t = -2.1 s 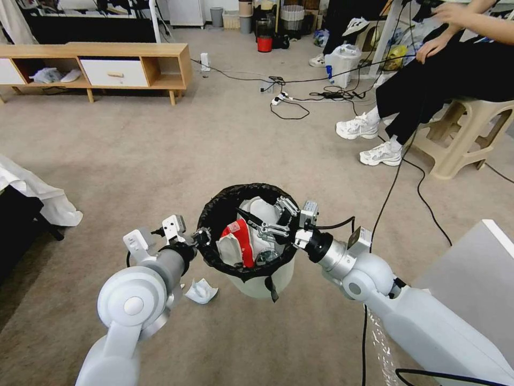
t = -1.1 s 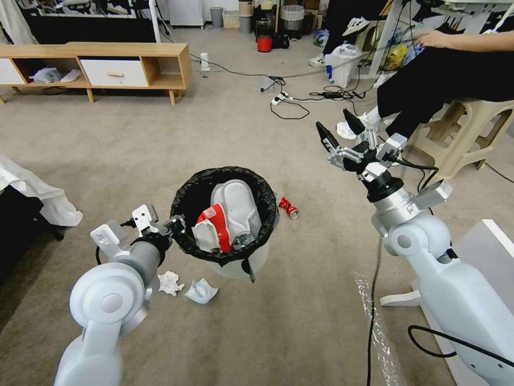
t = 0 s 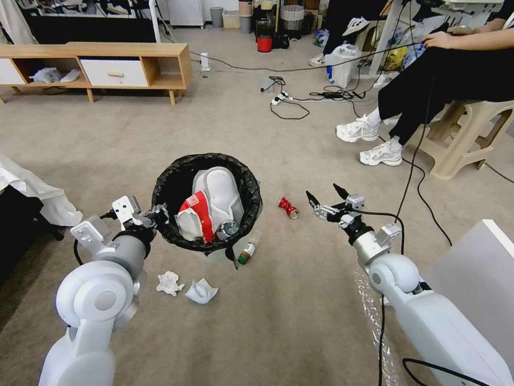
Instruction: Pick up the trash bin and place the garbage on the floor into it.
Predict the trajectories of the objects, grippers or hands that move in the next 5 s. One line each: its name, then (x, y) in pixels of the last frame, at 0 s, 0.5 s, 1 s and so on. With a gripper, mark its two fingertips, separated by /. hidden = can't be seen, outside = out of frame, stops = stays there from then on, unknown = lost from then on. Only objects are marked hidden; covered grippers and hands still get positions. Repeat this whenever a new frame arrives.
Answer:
clear bottle with green cap: (250, 249) (259, 248) (284, 249) (285, 249) (288, 249) (296, 251) (296, 251) (298, 260) (301, 273) stops
light blue face mask: (202, 292) (210, 289) (234, 284) (234, 284) (237, 284) (244, 283) (244, 283) (244, 294) (244, 310) stops
robot's right gripper: (335, 185)/(309, 192) (334, 188)/(308, 195) (332, 188)/(306, 195) (344, 190)/(315, 195) (345, 189)/(316, 194) (343, 189)/(313, 194) (342, 188)/(312, 194) (340, 188)/(311, 193) stops

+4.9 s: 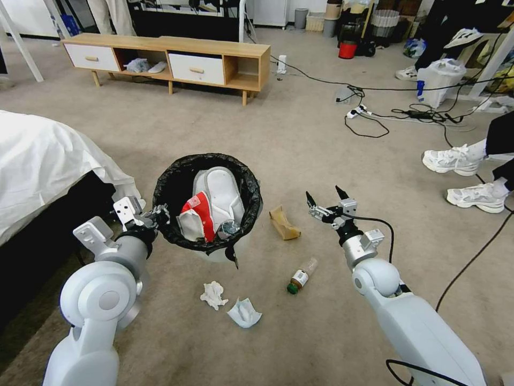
robot's right gripper: (337, 187)/(308, 193) (336, 188)/(308, 192) (304, 220)/(280, 208) (303, 244)/(278, 228) (307, 256)/(283, 240) (318, 261)/(296, 245) (323, 262)/(302, 246) (327, 269)/(306, 253) (326, 272)/(304, 258) (322, 273)/(300, 259) (321, 272)/(303, 261)

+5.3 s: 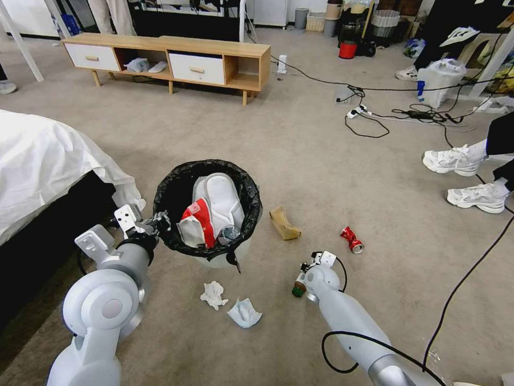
trash bin with black liner: (208, 213) (208, 214) (208, 215) (209, 219) (213, 223) (221, 230) (228, 234) stops
clear bottle with green cap: (305, 278) (308, 277) (316, 260) (328, 213) (314, 157) (290, 144) (258, 164) (243, 184) (244, 195) (241, 211) (226, 233)
robot's left gripper: (165, 210)/(166, 209) (164, 210)/(166, 209) (165, 211)/(166, 210) (167, 214)/(169, 213) (170, 217)/(172, 216) (181, 223)/(183, 223) (188, 226)/(190, 225) stops
robot's right gripper: (316, 270)/(305, 265) (313, 269)/(306, 265) (326, 254)/(319, 250) (343, 204)/(334, 201) (323, 139)/(313, 139) (294, 123)/(284, 129) (256, 146)/(247, 155) (241, 166)/(233, 176) (244, 178)/(236, 186) (251, 180)/(236, 192) (259, 177)/(233, 198)

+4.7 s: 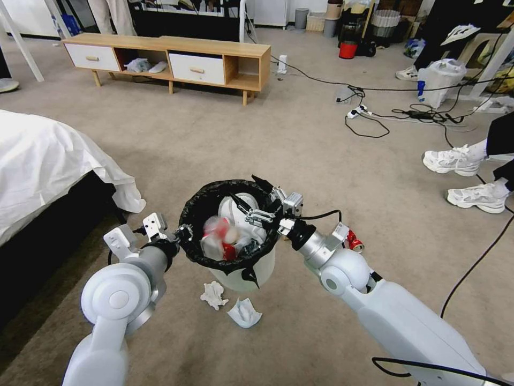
trash bin with black liner: (229, 234) (229, 234) (222, 228) (213, 219) (208, 214) (205, 211) stops
clear bottle with green cap: (227, 234) (225, 232) (217, 226) (207, 218) (201, 214) (199, 212) (198, 210) (199, 210) stops
light blue face mask: (244, 314) (244, 314) (244, 314) (244, 314) (245, 314) (246, 314) (254, 314) (264, 314) (266, 314) (270, 314) (271, 314)
robot's left gripper: (191, 225)/(192, 224) (191, 225)/(192, 224) (183, 222)/(184, 222) (174, 215)/(175, 214) (162, 208)/(163, 207) (159, 206)/(160, 205) (161, 206)/(162, 205) (162, 206)/(163, 206) (163, 205)/(164, 205) stops
robot's right gripper: (256, 178)/(234, 196) (259, 177)/(233, 198) (281, 135)/(251, 155) (337, 117)/(304, 129) (344, 190)/(314, 191) (325, 217)/(296, 220) (319, 227)/(291, 231) (306, 241)/(280, 247) (303, 252)/(278, 259) (295, 263)/(271, 272) (291, 265)/(266, 274)

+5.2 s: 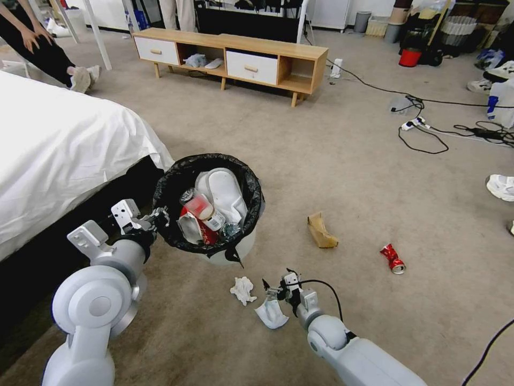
trash bin with black liner: (209, 208) (208, 209) (208, 210) (208, 210) (208, 210) (209, 211) (209, 211) (209, 211) (209, 211) (210, 214) (215, 219)
clear bottle with green cap: (203, 210) (203, 210) (203, 210) (203, 211) (204, 211) (204, 211) (204, 211) (204, 211) (204, 212) (204, 214) (209, 219)
light blue face mask: (271, 314) (271, 314) (271, 314) (271, 314) (270, 314) (270, 314) (269, 311) (269, 304) (285, 278) (321, 241) (328, 212)
robot's left gripper: (166, 206)/(167, 205) (165, 206)/(167, 205) (165, 206)/(167, 205) (166, 206)/(168, 205) (167, 206)/(168, 205) (167, 207)/(169, 206) (167, 207)/(168, 207) (167, 207)/(169, 206) (167, 208)/(168, 207) (167, 208)/(169, 207) (174, 212)/(175, 211)
robot's right gripper: (287, 270)/(263, 280) (283, 287)/(260, 299) (274, 288)/(251, 301) (275, 295)/(252, 309) (275, 297)/(252, 311) (274, 301)/(258, 311) (267, 302)/(263, 304) (264, 301)/(264, 301) (273, 270)/(273, 270) (312, 237)/(312, 237) (333, 194)/(333, 194)

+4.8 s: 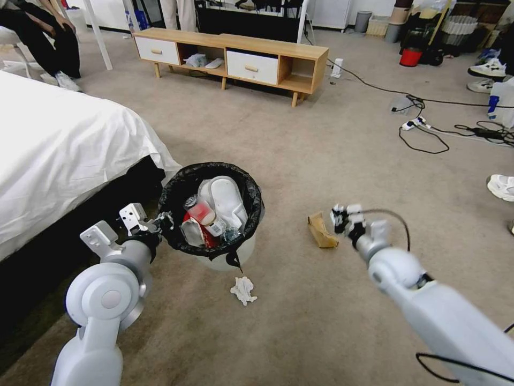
trash bin with black liner: (211, 216) (221, 224) (231, 233) (239, 239) (241, 238) (240, 237) (241, 237) (241, 236) (237, 235) (232, 233) (225, 227)
clear bottle with green cap: (206, 216) (215, 224) (224, 232) (231, 238) (233, 236) (232, 235) (233, 235) (233, 235) (230, 234) (225, 232) (220, 227)
light blue face mask: (339, 219) (312, 203) (286, 187) (259, 194) (250, 220) (248, 224) (238, 225) (224, 226) (213, 226) (207, 224) (200, 219)
robot's left gripper: (170, 211)/(171, 210) (178, 217)/(180, 216) (190, 225)/(191, 225) (198, 228)/(200, 228) (200, 227)/(202, 226) (200, 226)/(201, 226) (200, 226)/(202, 225) (200, 226)/(202, 225) (200, 226)/(201, 225) (191, 224)/(193, 223) (184, 220)/(186, 219)
robot's right gripper: (334, 207)/(334, 207) (320, 172)/(320, 172) (281, 162)/(281, 162) (243, 183)/(243, 183) (232, 204)/(232, 204) (230, 210)/(230, 210) (231, 205)/(227, 210) (237, 198)/(220, 216) (247, 184)/(223, 210) (258, 175)/(234, 201) (323, 121)/(294, 140)

